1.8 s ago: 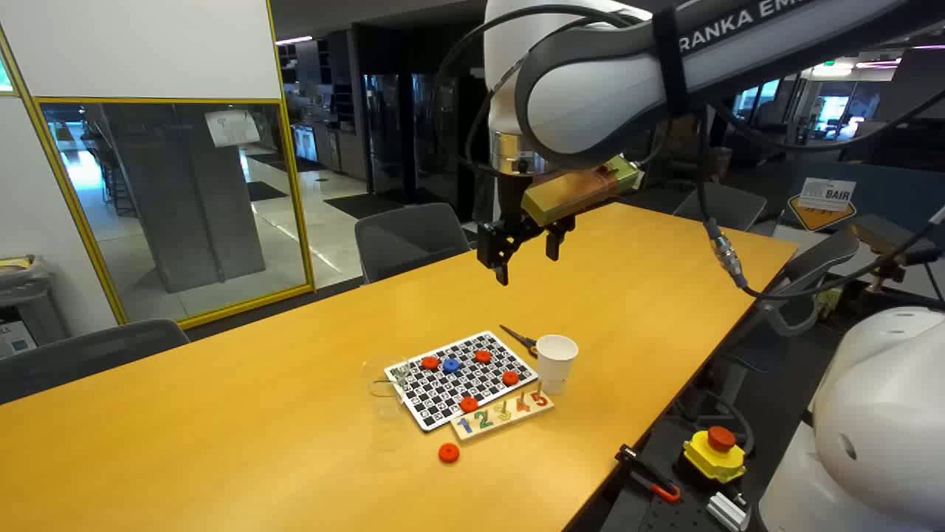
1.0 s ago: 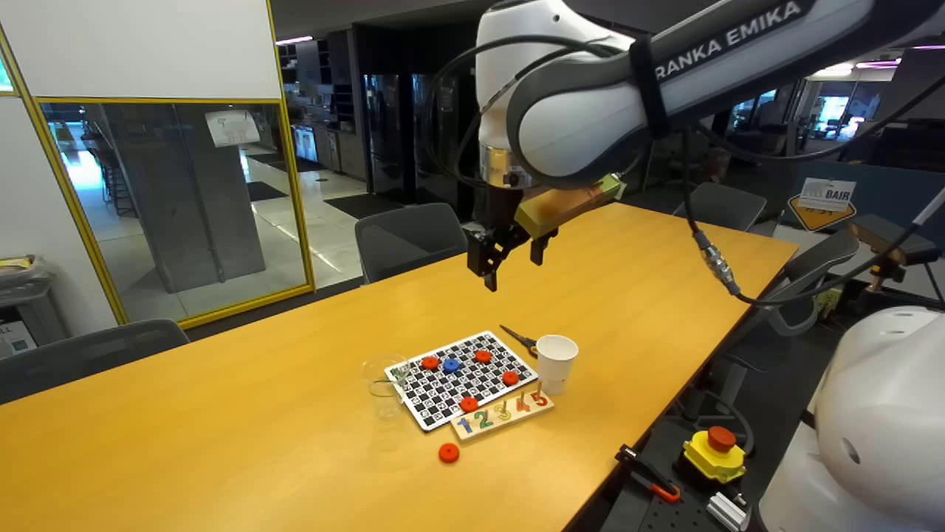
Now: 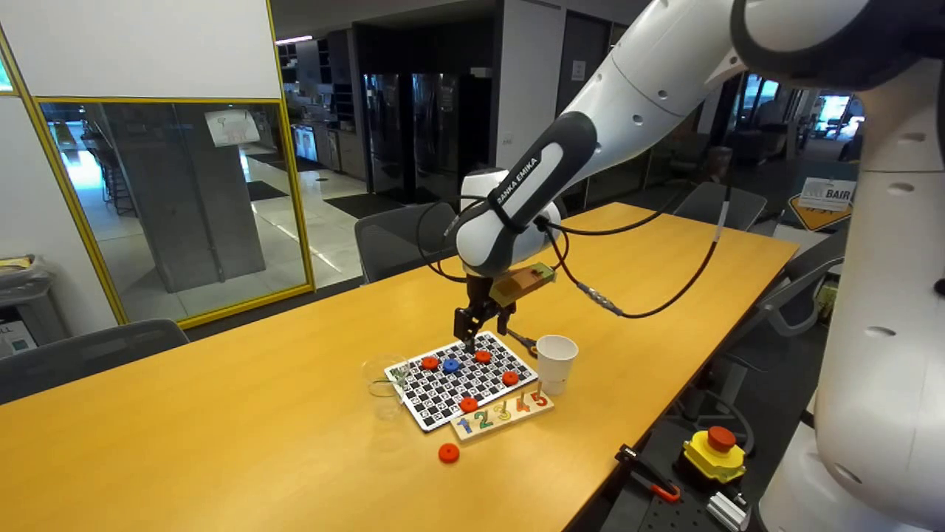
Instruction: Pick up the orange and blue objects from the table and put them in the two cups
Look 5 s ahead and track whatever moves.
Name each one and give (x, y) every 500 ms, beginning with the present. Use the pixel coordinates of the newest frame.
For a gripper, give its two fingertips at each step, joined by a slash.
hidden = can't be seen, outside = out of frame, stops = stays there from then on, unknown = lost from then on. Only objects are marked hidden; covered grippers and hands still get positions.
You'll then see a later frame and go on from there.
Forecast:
orange ring: (483, 356) (483, 356) (483, 356) (483, 356) (483, 356) (483, 356) (483, 356) (480, 353) (464, 340) (437, 337) (411, 344)
gripper: (501, 334)/(472, 352) (496, 338)/(468, 354) (494, 343)/(464, 354) (499, 347)/(467, 356) (499, 349)/(468, 357) (498, 351)/(467, 359) (490, 354)/(476, 358) (488, 353)/(474, 355) (471, 338)/(456, 340) (444, 336)/(428, 338) (418, 342)/(401, 345)

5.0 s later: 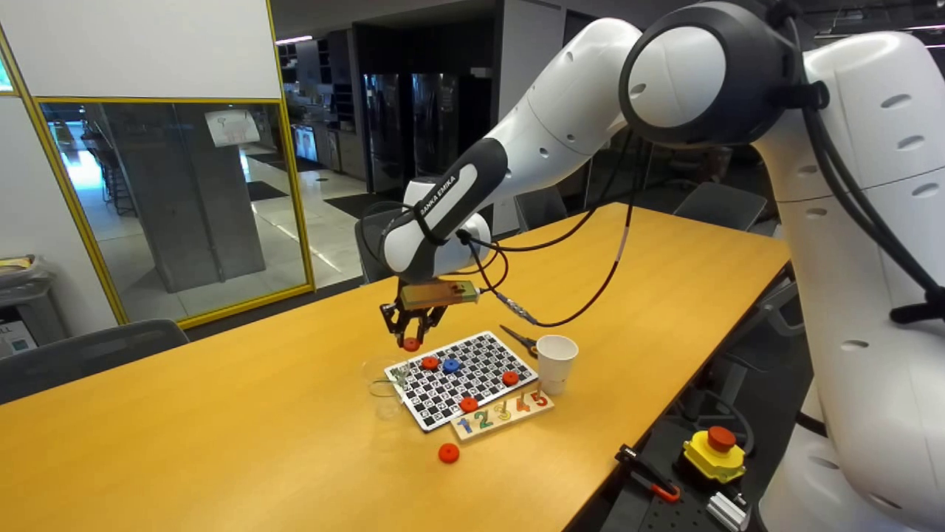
orange ring: (411, 344) (402, 366) (394, 388) (384, 406) stops
gripper: (418, 342)/(401, 345) (404, 345)/(387, 349) (402, 357)/(384, 362) (409, 354)/(376, 364) (415, 332)/(375, 342) (439, 326)/(402, 337) (442, 344)/(414, 361) (443, 343)/(420, 361) (440, 349)/(418, 368) stops

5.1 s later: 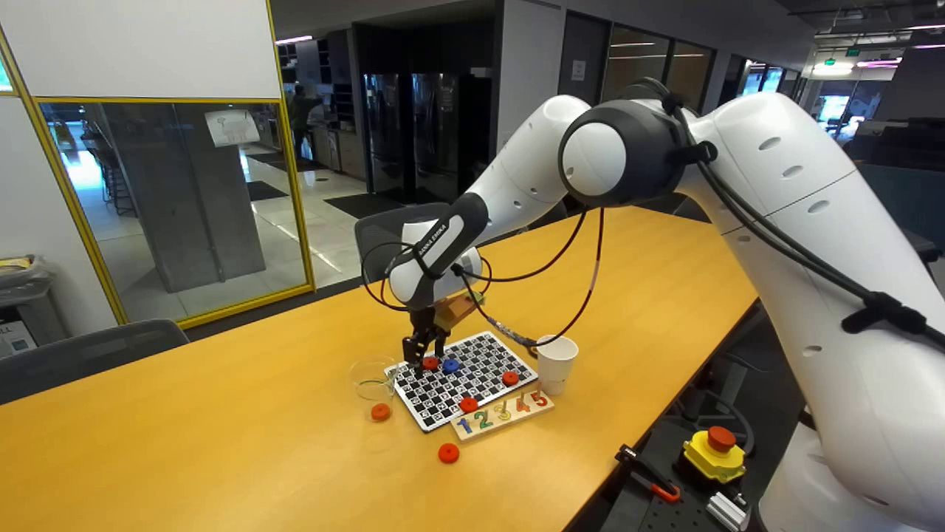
orange ring: (430, 362) (431, 362) (406, 342) (386, 342) (381, 358) (378, 377) (374, 397) (372, 408) stops
gripper: (439, 356)/(420, 373) (435, 357)/(425, 366) (414, 334)/(401, 343) (392, 334)/(378, 344) (386, 353)/(371, 365) (395, 359)/(377, 373) (409, 343)/(376, 365) (444, 323)/(408, 337) (465, 345)/(430, 355) (472, 363)/(436, 368) (467, 365)/(432, 370)

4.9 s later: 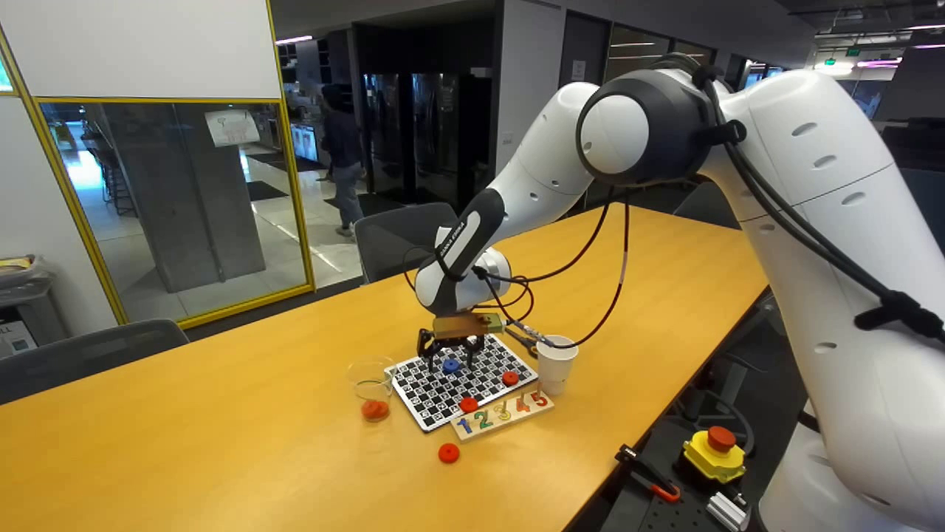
blue ring: (450, 365) (457, 358) (467, 349) (501, 328) (530, 328) (549, 340) hidden hidden hidden hidden hidden
gripper: (468, 365)/(432, 370) (461, 365)/(442, 367) (473, 348)/(457, 351) (508, 317)/(491, 321) (542, 326)/(524, 330) (560, 339)/(542, 343) (564, 341)/(546, 345) (560, 333)/(522, 340) (530, 338)/(494, 352) (523, 354)/(493, 369) (525, 368)/(497, 385)

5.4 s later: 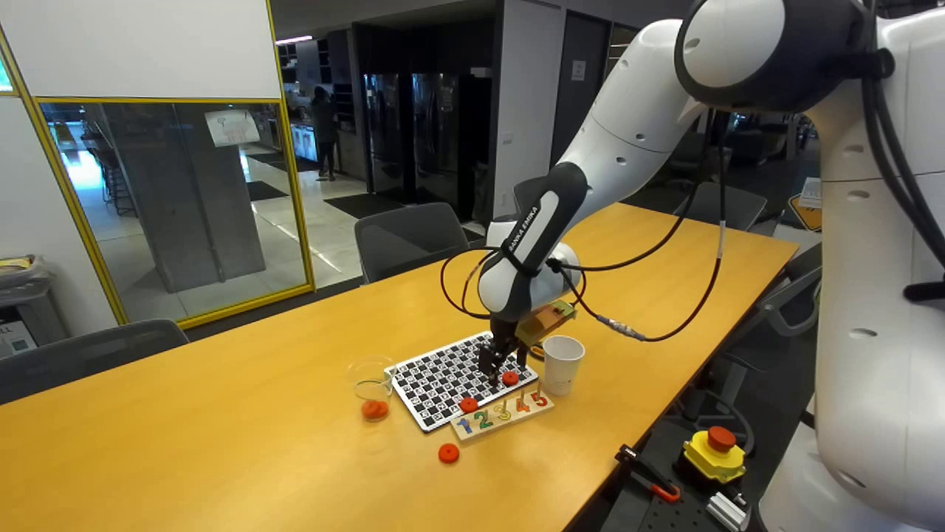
orange ring: (509, 378) (509, 378) (509, 378) (509, 378) (509, 378) (498, 373) (486, 366) (431, 354) (396, 346) (378, 363) (382, 399)
gripper: (520, 365)/(494, 385) (517, 360)/(496, 380) (517, 366)/(496, 386) (517, 368)/(495, 387) (518, 370)/(497, 388) (512, 374)/(502, 382) (489, 361)/(477, 369) (430, 349)/(415, 355) (402, 339)/(386, 346) (383, 355)/(366, 363) (392, 353)/(361, 368)

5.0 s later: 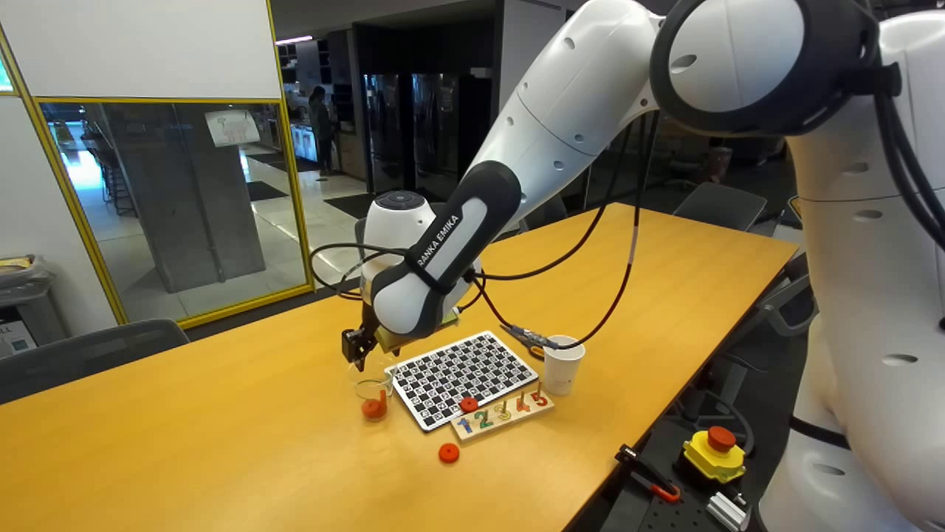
orange ring: (468, 405) (468, 405) (468, 405) (468, 405) (468, 405) (468, 405) (468, 405) (464, 397) (440, 368) (404, 348) (388, 349)
gripper: (392, 353)/(361, 368) (428, 339)/(390, 356) (485, 346)/(449, 365) (496, 377)/(460, 395) (489, 393)/(452, 405) (486, 396)/(450, 408) (483, 401)/(452, 411) (476, 401)/(460, 407) (449, 363)/(433, 368) (409, 343)/(392, 349) (391, 351)/(374, 358)

